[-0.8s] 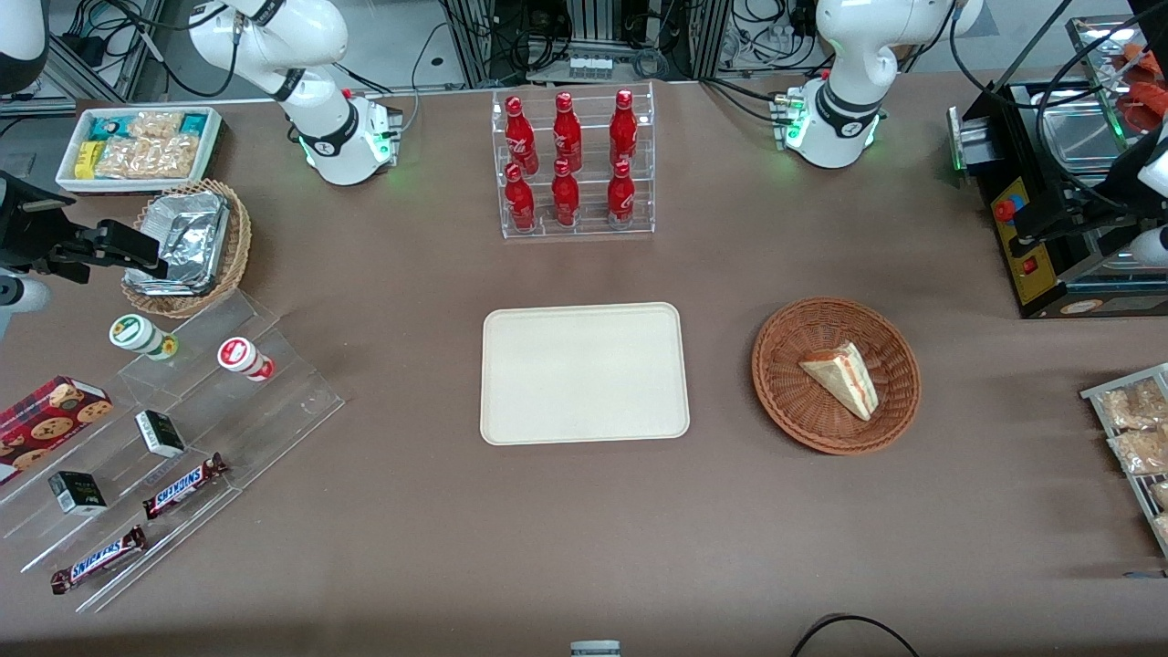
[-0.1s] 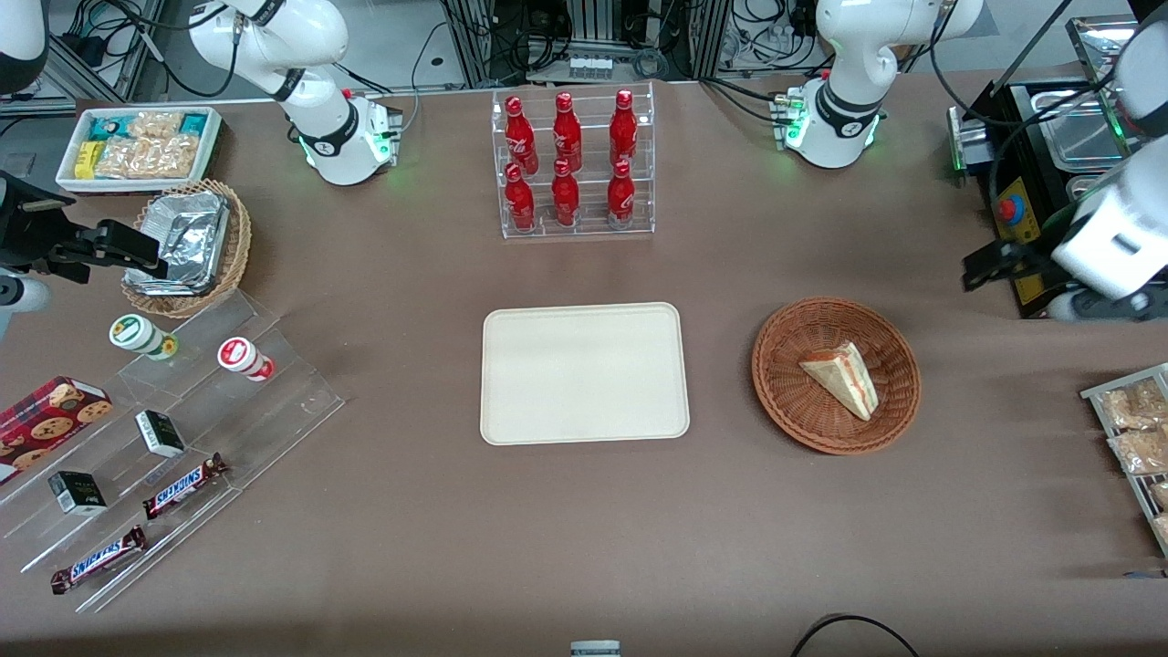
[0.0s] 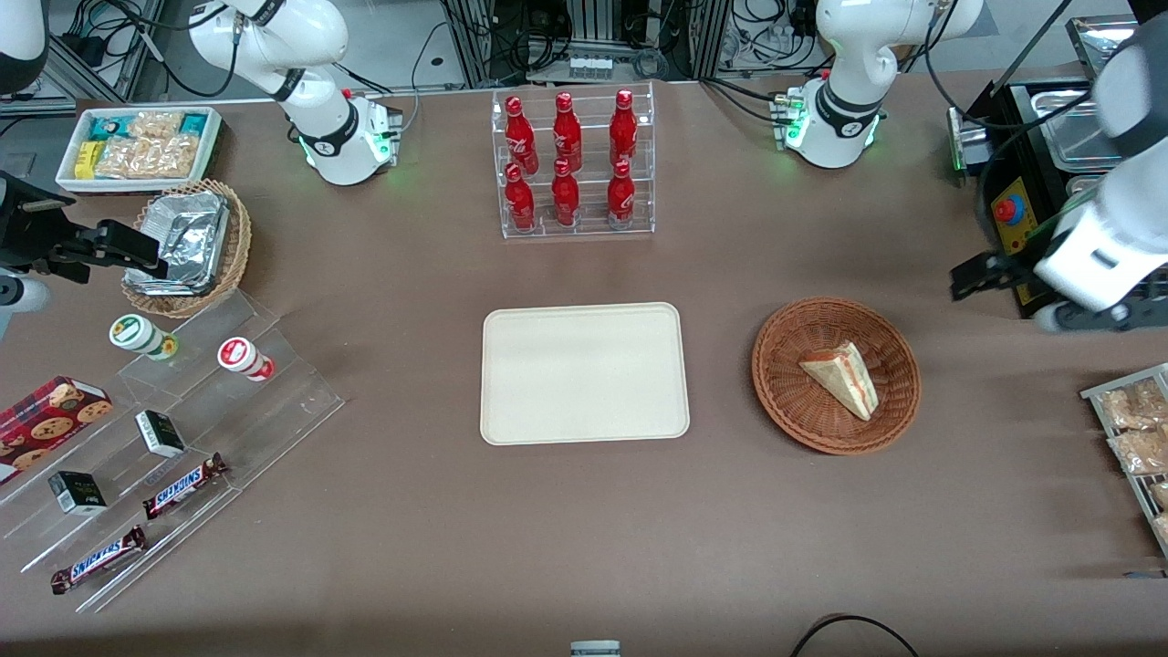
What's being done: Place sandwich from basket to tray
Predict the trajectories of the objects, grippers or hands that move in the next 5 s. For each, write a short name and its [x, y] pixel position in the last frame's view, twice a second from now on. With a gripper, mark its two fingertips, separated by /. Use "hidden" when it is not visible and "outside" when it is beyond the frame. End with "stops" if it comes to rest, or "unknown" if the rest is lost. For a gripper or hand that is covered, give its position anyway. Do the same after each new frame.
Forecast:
triangular sandwich: [841, 378] [841, 378] [841, 378] [841, 378] [848, 373] [796, 356] [677, 348] [592, 357] [580, 362] stops
gripper: [956, 295]/[1025, 291] [872, 346]/[919, 321] [839, 365]/[877, 336] [825, 376]/[860, 349] [842, 368]/[856, 357] [804, 334]/[814, 329] [651, 307]/[662, 305] [585, 331]/[595, 330] [575, 336]/[584, 336] [568, 344]/[585, 344] [561, 337]/[616, 334]

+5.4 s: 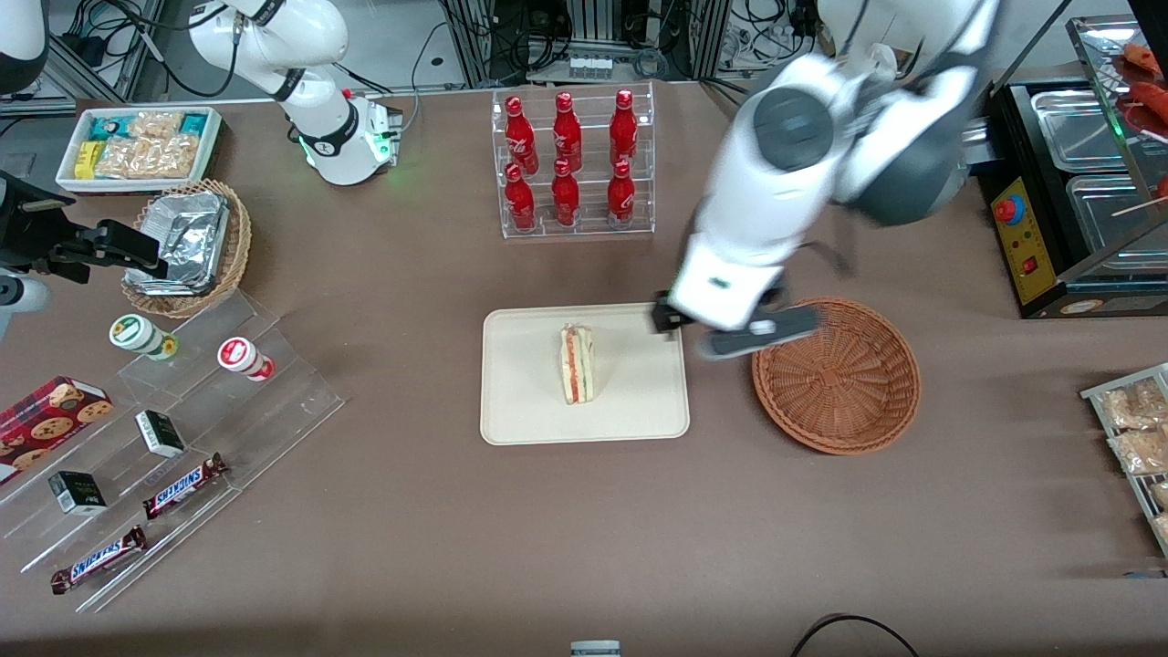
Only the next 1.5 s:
gripper: [670, 336]/[734, 318] [835, 300]/[904, 281] [930, 244]/[1005, 235] [986, 235]/[1062, 227]

